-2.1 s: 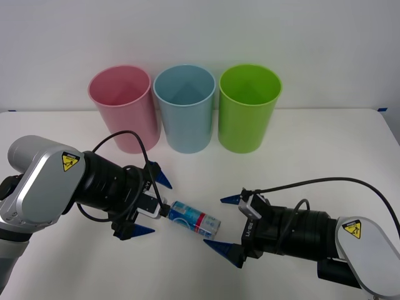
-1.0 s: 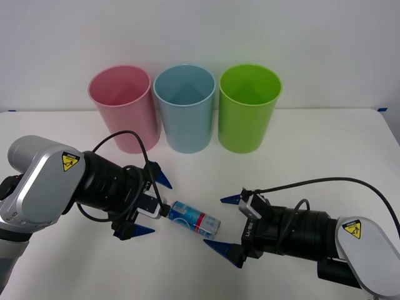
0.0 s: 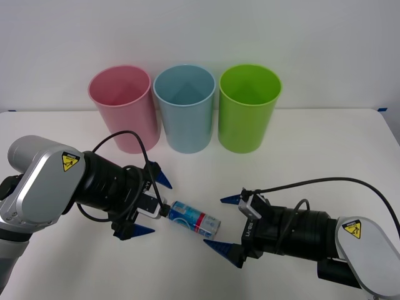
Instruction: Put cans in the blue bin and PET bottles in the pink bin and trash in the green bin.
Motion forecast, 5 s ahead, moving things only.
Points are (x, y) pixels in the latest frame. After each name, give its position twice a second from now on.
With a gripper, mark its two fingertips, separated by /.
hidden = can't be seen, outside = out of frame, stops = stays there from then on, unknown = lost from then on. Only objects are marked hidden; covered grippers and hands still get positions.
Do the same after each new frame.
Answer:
robot's left gripper: (153, 229)/(170, 189) (152, 228)/(168, 189) (144, 223)/(160, 184) (133, 231)/(149, 190) (115, 235)/(127, 193) (105, 235)/(114, 193) (100, 236)/(110, 193) (86, 243)/(94, 198) (101, 244)/(104, 199) (89, 253)/(85, 210) (77, 268)/(72, 219)

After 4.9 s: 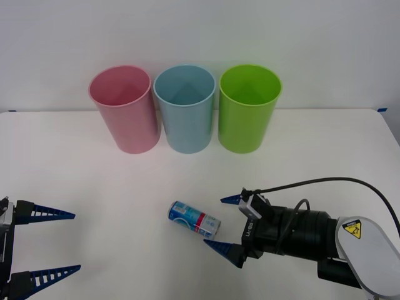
robot's left gripper: (77, 267)/(73, 219) (70, 273)/(63, 222) (52, 274)/(41, 223) stops
robot's right gripper: (206, 240)/(221, 202) (206, 240)/(221, 202) (206, 240)/(221, 202) (206, 240)/(221, 202) (206, 240)/(221, 202) (206, 240)/(221, 202) (206, 240)/(221, 202) (203, 243)/(219, 206) (201, 235)/(218, 198) (194, 232)/(211, 194) (190, 236)/(206, 197)

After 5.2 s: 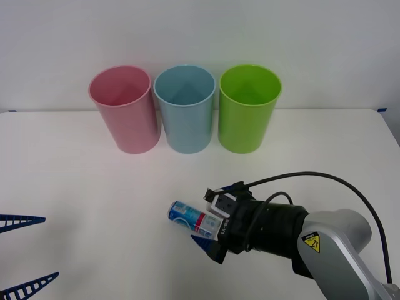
blue soda can: (194, 220) (194, 220) (194, 220) (194, 220) (194, 220) (194, 220) (193, 217) (192, 215) (189, 208) (185, 189) (182, 171)
robot's right gripper: (193, 235)/(209, 196) (192, 237)/(208, 197) (187, 239)/(204, 201) (181, 236)/(198, 200) (181, 236)/(198, 201) (177, 235)/(195, 201) (181, 229)/(194, 203) (186, 217)/(188, 213) (177, 206)/(180, 203) (174, 187)/(176, 183) (170, 170)/(173, 166)

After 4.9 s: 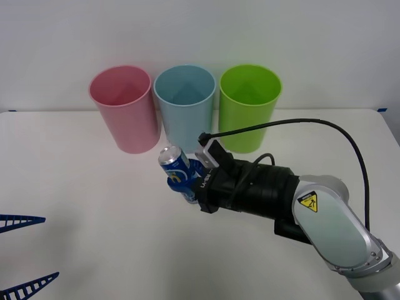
blue soda can: (181, 175) (189, 155) (193, 125) (191, 91) (177, 58) (164, 42) (164, 42) (169, 46) (174, 50) (178, 52) (180, 54)
robot's right gripper: (170, 174)/(173, 170) (175, 154)/(178, 149) (182, 124)/(185, 120) (175, 86)/(179, 83) (161, 50)/(165, 47) (146, 36)/(150, 34) (153, 39)/(157, 36) (160, 41)/(164, 39) (166, 49)/(170, 47) (168, 51)/(172, 49) (171, 52)/(174, 50)

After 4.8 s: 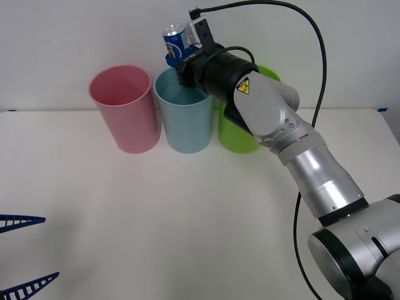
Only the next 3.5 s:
blue soda can: (180, 54) (180, 57) (193, 111) hidden hidden hidden hidden hidden
robot's right gripper: (171, 52)/(175, 50) (169, 52)/(175, 49) (156, 60)/(187, 41) (155, 59)/(188, 39) (154, 54)/(188, 30) (187, 105)/(216, 73) (201, 169)/(219, 128) (223, 215)/(230, 171)

